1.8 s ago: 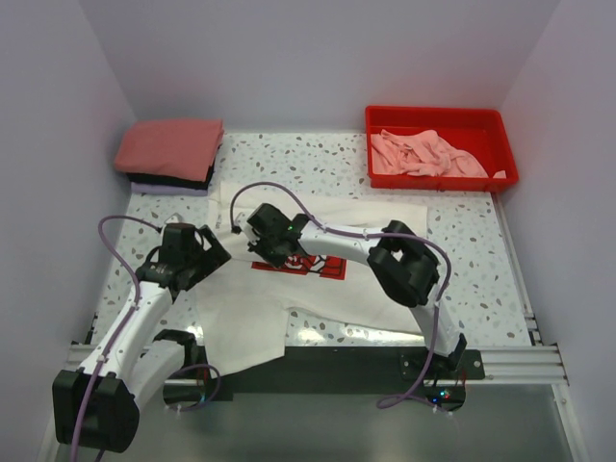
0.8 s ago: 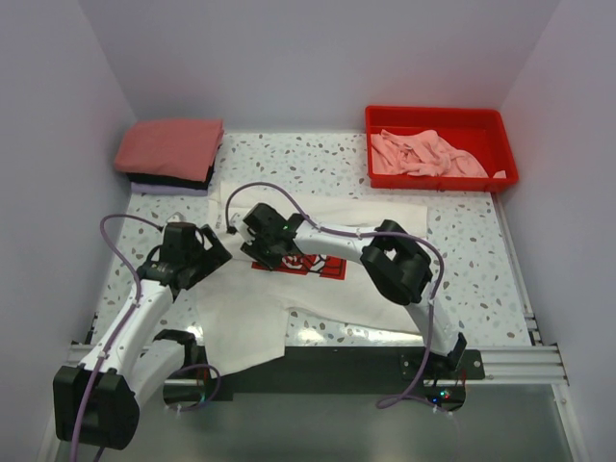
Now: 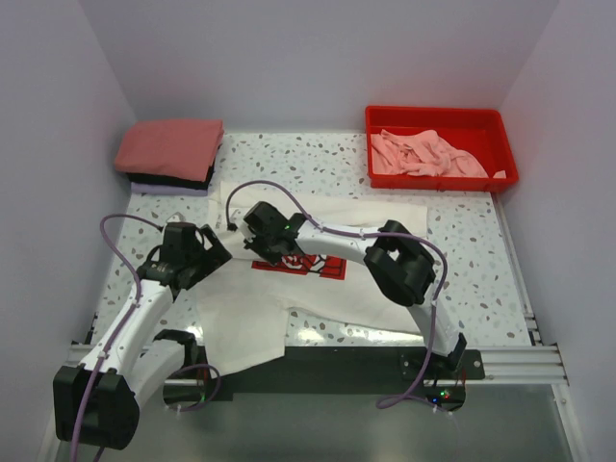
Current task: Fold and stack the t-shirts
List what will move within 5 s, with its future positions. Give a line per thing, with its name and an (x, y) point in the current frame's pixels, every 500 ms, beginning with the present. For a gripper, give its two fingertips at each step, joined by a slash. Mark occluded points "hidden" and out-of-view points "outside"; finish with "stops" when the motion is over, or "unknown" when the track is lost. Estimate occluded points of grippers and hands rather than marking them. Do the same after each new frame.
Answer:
robot's left gripper: (203, 274)/(229, 255) (203, 274)/(229, 255) (203, 275)/(229, 256) (203, 275)/(229, 256) (211, 272)/(236, 253) (223, 239)/(248, 221) (232, 222)/(255, 205) (232, 214)/(255, 197) (229, 222)/(258, 208) (239, 330)/(271, 323) (241, 356)/(262, 354)
robot's right gripper: (267, 256)/(268, 256) (274, 258)/(274, 258) (278, 264)/(278, 264) (269, 275)/(288, 250) (326, 240)/(356, 230) (364, 226)/(395, 226) (376, 222)/(406, 224) (376, 214)/(406, 216) (381, 199)/(413, 202) (395, 219)/(429, 226) (399, 220)/(433, 228)

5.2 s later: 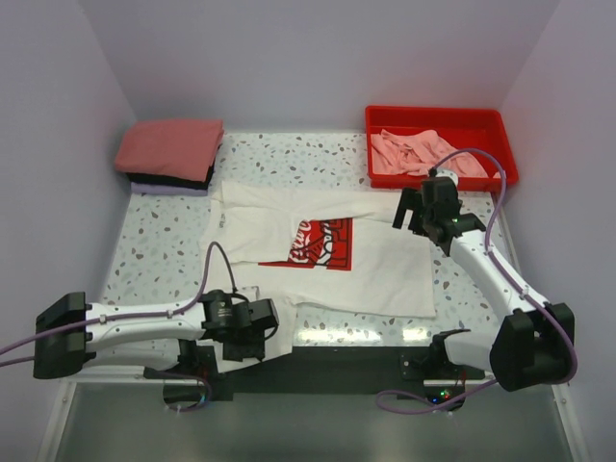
white t-shirt with red print: (312, 267) (312, 267) (312, 266) (312, 263) (313, 259) (313, 256) (314, 252) (316, 245) (317, 237) (317, 232) (317, 230)
robot's left gripper: (243, 359)/(261, 358) (241, 362)/(251, 361) (245, 360)/(245, 360) (254, 344)/(254, 344) (250, 329)/(250, 329) (243, 318)/(243, 318) (245, 307)/(245, 307) (246, 269)/(246, 269) (250, 232)/(250, 232) (243, 205)/(243, 205) (245, 198)/(245, 198)
robot's right gripper: (399, 220)/(433, 228) (400, 225)/(433, 233) (410, 258)/(442, 272) (402, 295)/(431, 316) (405, 305)/(424, 321) (414, 311)/(418, 315) (416, 307)/(416, 307) (414, 280)/(414, 280) (415, 255)/(415, 256) (415, 239)/(416, 239) (415, 229)/(416, 229)

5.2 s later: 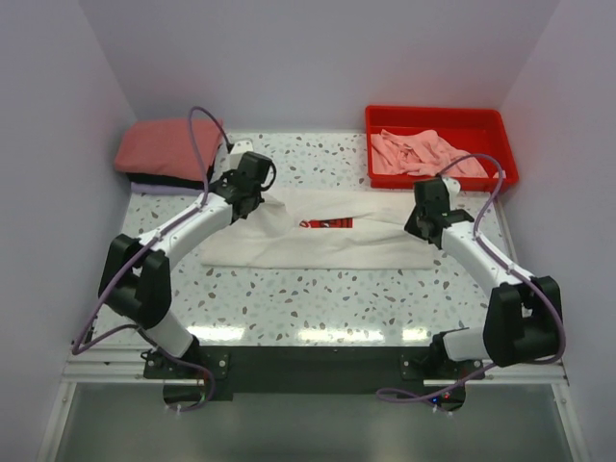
white t-shirt with red print: (317, 230) (317, 230) (317, 230) (317, 230) (317, 230) (317, 230) (316, 229) (316, 228) (316, 228) (318, 232) (330, 245)
robot's left gripper: (245, 195)/(245, 195) (230, 191)/(260, 187) (224, 213)/(255, 206) (237, 220)/(253, 215) (245, 216)/(252, 215) (245, 211)/(245, 211) (238, 188)/(238, 188) (222, 182)/(247, 175) (222, 190)/(252, 180) (244, 229)/(272, 220) (278, 185)/(305, 176)
robot's right gripper: (415, 228)/(416, 228) (403, 221)/(421, 228) (389, 215)/(419, 227) (383, 224)/(413, 234) (383, 225)/(414, 234) (384, 225)/(414, 234) (384, 227)/(414, 235) (385, 229)/(416, 237) (379, 216)/(409, 223) (362, 212)/(390, 216) (333, 297)/(361, 292)

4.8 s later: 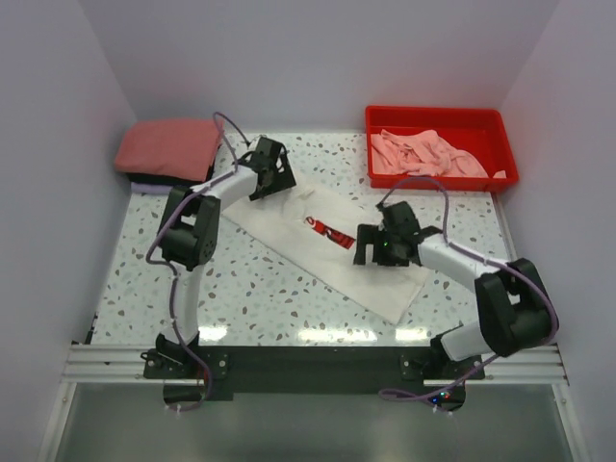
white t-shirt with red print: (324, 244) (342, 247) (346, 241) (344, 238) (338, 238) (332, 244) stops
robot's left gripper: (264, 196)/(291, 187) (307, 177)/(332, 168) (315, 168)/(339, 159) (317, 166)/(342, 161) (292, 163)/(320, 163) (261, 188)/(293, 185) (223, 270)/(254, 260) (220, 278)/(251, 266) (222, 279)/(253, 268) (236, 287)/(266, 280) (263, 331)/(293, 333)
robot's right gripper: (354, 262)/(384, 263) (303, 349)/(326, 334) (302, 319)/(330, 301) (343, 291)/(375, 286) (338, 298)/(367, 296) (328, 325)/(357, 318) (287, 332)/(308, 312) (311, 327)/(312, 325) (332, 336)/(338, 334) (311, 326)/(344, 313) (357, 314)/(390, 314)

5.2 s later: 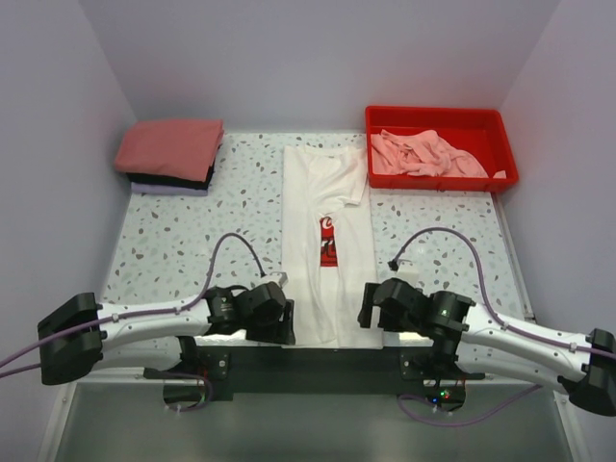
white t-shirt with red print: (330, 246) (330, 246) (330, 247) (325, 254) (324, 245) (324, 227) (324, 219) stops
robot's left gripper: (272, 338)/(294, 341) (285, 343)/(286, 343) (284, 343)/(284, 343) (279, 355)/(279, 355) (286, 317)/(286, 317) (289, 260)/(289, 260) (285, 230)/(285, 230) (284, 221)/(284, 221) (286, 221)/(286, 221) (271, 218)/(299, 217) (257, 229)/(287, 225)
robot's right gripper: (359, 318)/(392, 321) (362, 331)/(387, 333) (366, 343)/(378, 344) (364, 357)/(365, 357) (361, 312)/(362, 312) (357, 264)/(358, 264) (358, 234)/(358, 234) (359, 224)/(360, 224) (359, 224)/(360, 224) (344, 218)/(371, 222) (339, 228)/(367, 231)

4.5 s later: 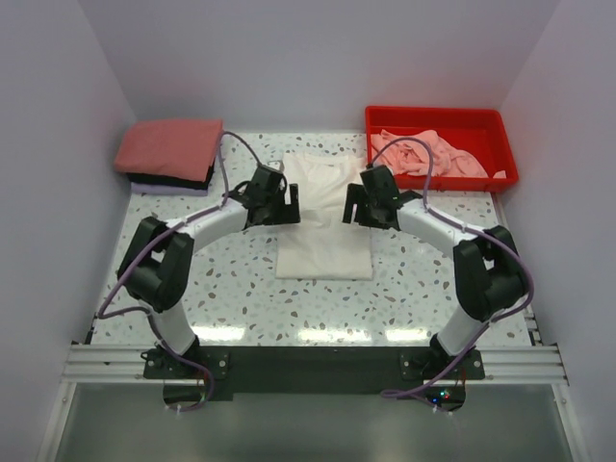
robot's left gripper: (271, 220)/(298, 218) (257, 226)/(287, 222) (247, 258)/(276, 253) (243, 263)/(273, 257) (244, 264)/(273, 258) (247, 265)/(276, 259) (248, 264)/(277, 258) (252, 264)/(275, 259) (267, 263)/(275, 262) (274, 265)/(274, 265) (270, 275)/(270, 275)
robot's right gripper: (345, 219)/(370, 222) (340, 225)/(370, 229) (286, 234)/(307, 233) (270, 216)/(290, 217) (273, 198)/(294, 198) (323, 210)/(346, 211) (342, 211)/(370, 211) (351, 213)/(380, 214) (363, 239)/(392, 243) (362, 260)/(391, 264) (353, 283)/(368, 285)

